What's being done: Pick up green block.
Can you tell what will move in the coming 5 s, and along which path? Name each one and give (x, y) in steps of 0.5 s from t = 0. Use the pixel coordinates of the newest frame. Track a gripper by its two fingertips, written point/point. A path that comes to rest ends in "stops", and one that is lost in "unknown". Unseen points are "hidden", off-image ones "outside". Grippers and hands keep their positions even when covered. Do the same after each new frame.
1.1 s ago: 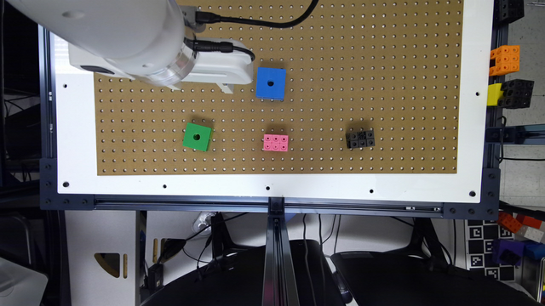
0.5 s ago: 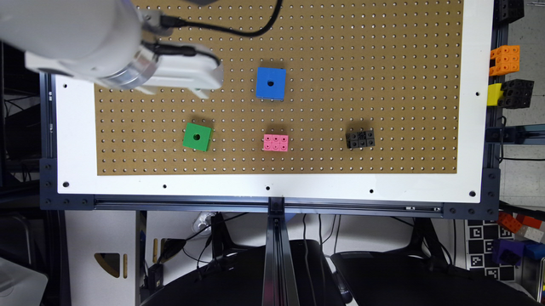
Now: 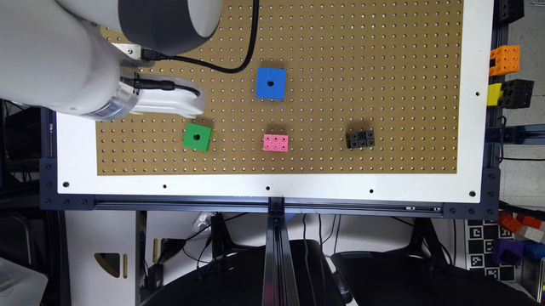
robot gripper: (139, 113)/(192, 117) (142, 116)/(196, 119) (153, 119)/(204, 122) (164, 123)/(212, 126) (175, 130)/(220, 133) (178, 132)/(221, 135) (182, 134)/(223, 137) (187, 136)/(219, 138) (190, 136)/(216, 138) (186, 135)/(214, 137) (181, 135)/(209, 136)

